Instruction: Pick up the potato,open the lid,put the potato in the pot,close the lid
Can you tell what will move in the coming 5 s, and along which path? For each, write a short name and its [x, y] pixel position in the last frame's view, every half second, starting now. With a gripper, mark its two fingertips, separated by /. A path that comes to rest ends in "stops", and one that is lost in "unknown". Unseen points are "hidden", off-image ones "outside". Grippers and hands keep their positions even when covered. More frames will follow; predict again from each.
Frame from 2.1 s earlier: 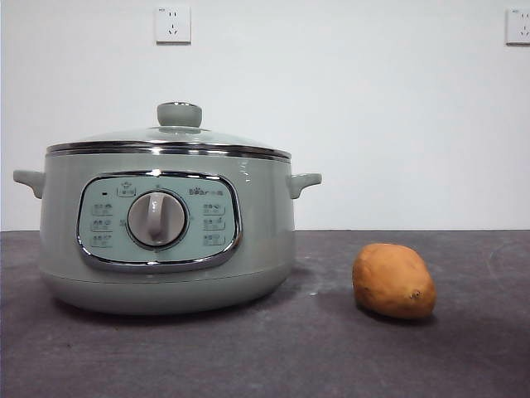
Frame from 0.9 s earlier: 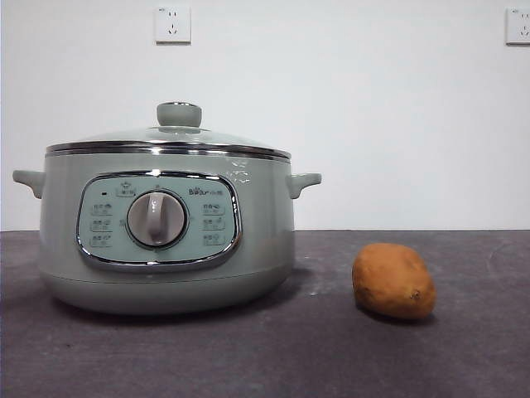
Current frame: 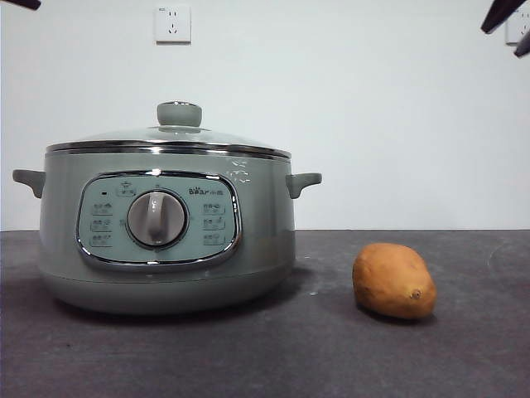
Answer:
orange-brown potato: [394, 281] [394, 281] [395, 281] [403, 254] [431, 163] [446, 158] [445, 156] [421, 128] [314, 73] [238, 85] hidden
glass pot lid with knob: [169, 137] [169, 137] [169, 137] [169, 137] [169, 137] [169, 137] [164, 127] [147, 90] hidden hidden hidden
left gripper: [36, 8]/[41, 3] [35, 11]/[39, 5] [34, 12]/[39, 6] [51, 19]/[62, 6] [121, 55]/[160, 23] [158, 119]/[210, 103] [153, 112]/[202, 107] [135, 64]/[187, 60] outside outside outside
right gripper: [484, 32]/[517, 56] [386, 94]/[473, 136] [344, 245]/[438, 253] [360, 263]/[441, 257] [383, 171]/[474, 166] [396, 167]/[490, 158] [395, 166]/[489, 156] [375, 135]/[464, 131] [277, 73]/[349, 83] [186, 124]/[249, 135] [147, 210]/[210, 219]

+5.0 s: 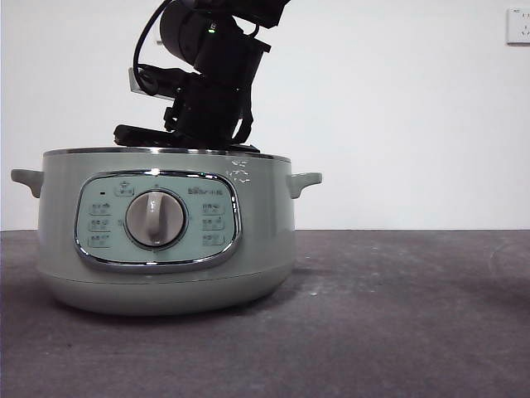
glass pot lid with knob: hidden hidden [110, 5] [166, 84] [166, 121] [166, 134] stops
left gripper: outside outside outside [158, 47]/[208, 54] [161, 90]/[209, 99] [157, 120]/[205, 119] [156, 121]/[205, 120] [151, 114]/[201, 114] [117, 11]/[153, 0] outside outside
right gripper: [147, 211]/[210, 219] [135, 205]/[220, 216] outside outside outside outside outside outside outside outside [452, 15]/[458, 23]

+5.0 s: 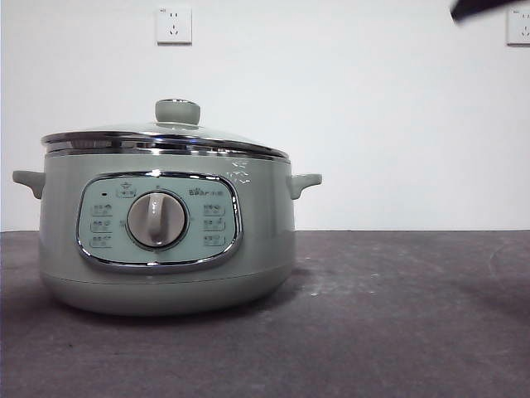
right gripper: [451, 13]/[457, 22] [459, 55]/[467, 64] [459, 55]/[468, 64] [460, 55]/[468, 64] [460, 55]/[468, 64] [463, 51]/[471, 60] [524, 7]/[528, 12] outside outside outside outside

